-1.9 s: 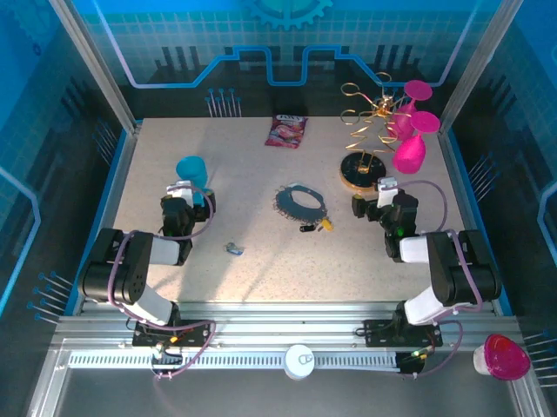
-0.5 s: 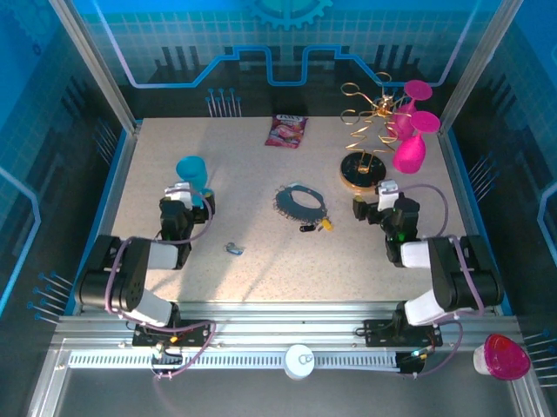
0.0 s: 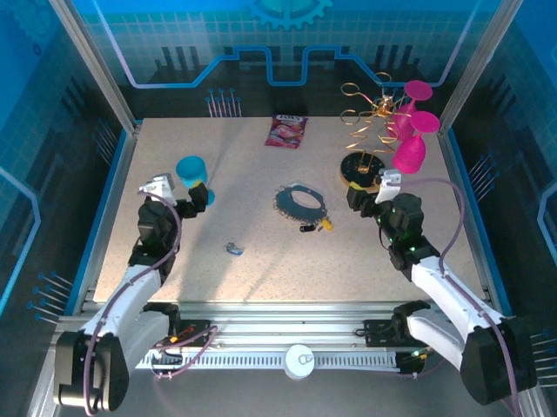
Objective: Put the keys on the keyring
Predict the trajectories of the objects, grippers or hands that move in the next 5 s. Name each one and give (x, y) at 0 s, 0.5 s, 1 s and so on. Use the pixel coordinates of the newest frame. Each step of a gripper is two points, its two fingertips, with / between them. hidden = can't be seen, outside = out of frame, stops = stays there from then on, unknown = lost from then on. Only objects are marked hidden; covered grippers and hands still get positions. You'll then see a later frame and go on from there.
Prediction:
robot's left gripper: (168, 187)/(198, 182) (220, 208)/(244, 206) (243, 206)/(266, 207) (267, 189)/(280, 190) (267, 187)/(276, 186) (270, 188)/(278, 187) (270, 193)/(279, 191) (268, 201)/(277, 200) (270, 203)/(276, 201) (273, 203)/(274, 202) (278, 202)/(278, 202)
robot's right gripper: (353, 184)/(374, 181) (328, 224)/(345, 222) (327, 227)/(343, 226) (329, 214)/(343, 213) (328, 215)/(340, 213) (328, 215)/(339, 214) (329, 215)/(340, 214) stops

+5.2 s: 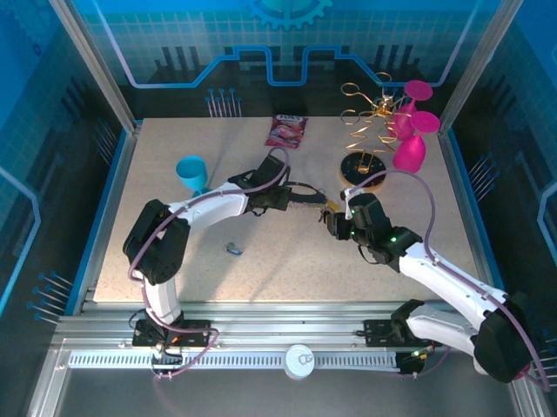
metal keyring plate with attached keys: (304, 195) (303, 194) (300, 196) (300, 201) (299, 205) (298, 210) (297, 212) (296, 214) (294, 215) stops
robot's left gripper: (280, 197)/(281, 197) (289, 186)/(289, 186) (292, 180)/(292, 180) (295, 184)/(295, 184) (294, 186)/(294, 186) (293, 194)/(293, 194) (292, 187)/(292, 202) (267, 192)/(277, 212) (280, 202)/(285, 210) (286, 206)/(288, 210) (287, 208)/(287, 208)
robot's right gripper: (331, 218)/(341, 216) (331, 199)/(342, 197) (330, 192)/(341, 187) (311, 197)/(320, 184) (307, 201)/(310, 195) (298, 199)/(300, 192) (298, 196)/(298, 195) (298, 199)/(298, 198) (297, 201)/(297, 200) (293, 204)/(294, 203) (293, 205)/(293, 204)

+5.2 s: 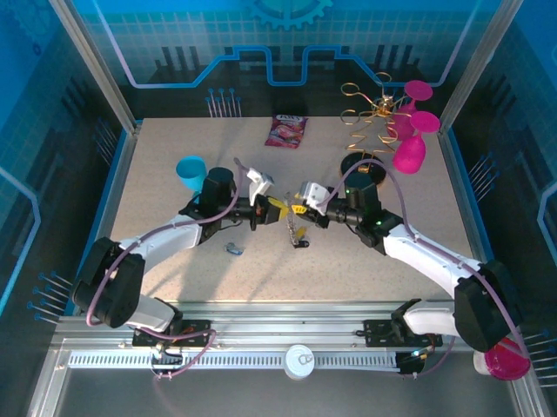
metal keyring plate with attached keys: (292, 219) (290, 231) (291, 235) stops
robot's left gripper: (288, 211)/(288, 211) (290, 226)/(290, 226) (289, 224)/(289, 224) (290, 223)/(290, 224) stops
robot's right gripper: (294, 206)/(297, 197) (313, 213)/(321, 201) (298, 234)/(299, 226) (296, 225)/(297, 219) (295, 226)/(296, 221) (294, 225)/(295, 220) (295, 224)/(296, 217) (294, 227)/(295, 220) (296, 225)/(296, 219) (293, 224)/(293, 221) (292, 223)/(292, 223)

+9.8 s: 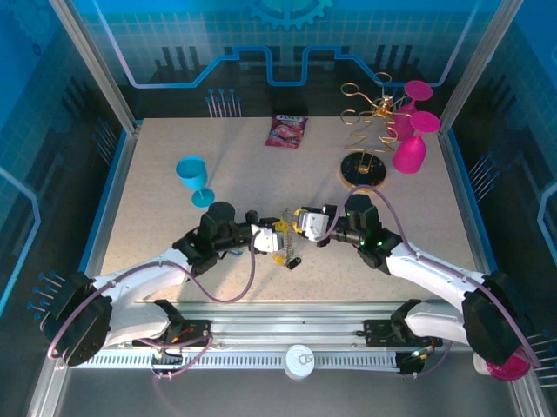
metal keyring plate with attached keys: (289, 238) (287, 236) (286, 235) (278, 227) (275, 221) (274, 218) (274, 215) stops
robot's left gripper: (287, 226)/(287, 226) (288, 223)/(288, 223) (286, 221)/(286, 222) (273, 207)/(274, 207) (269, 202)/(269, 202) (267, 198)/(267, 198) (269, 194)/(269, 194) stops
robot's right gripper: (294, 222)/(296, 214) (303, 220)/(305, 213) (303, 217)/(306, 211) (316, 215)/(320, 212) (307, 226)/(311, 223) (257, 283)/(258, 275) (225, 263)/(227, 253) (231, 263)/(231, 252) (224, 256)/(224, 246) (250, 260)/(250, 259) (256, 262)/(256, 259)

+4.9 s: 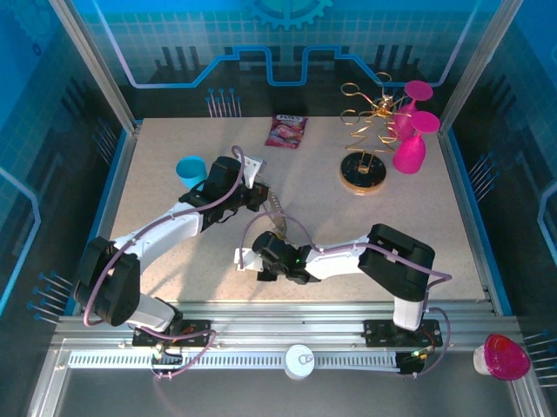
blue-headed key: hidden (259, 258) hidden hidden hidden hidden hidden (315, 248) (314, 245) (313, 243) (313, 239)
robot's right gripper: (254, 261)/(254, 260) (266, 262)/(269, 251) (257, 254)/(263, 249) (252, 258)/(260, 255) (251, 258)/(257, 255) (252, 258)/(256, 257) (272, 255)/(272, 255) (324, 247)/(324, 247) (317, 240)/(318, 239) stops

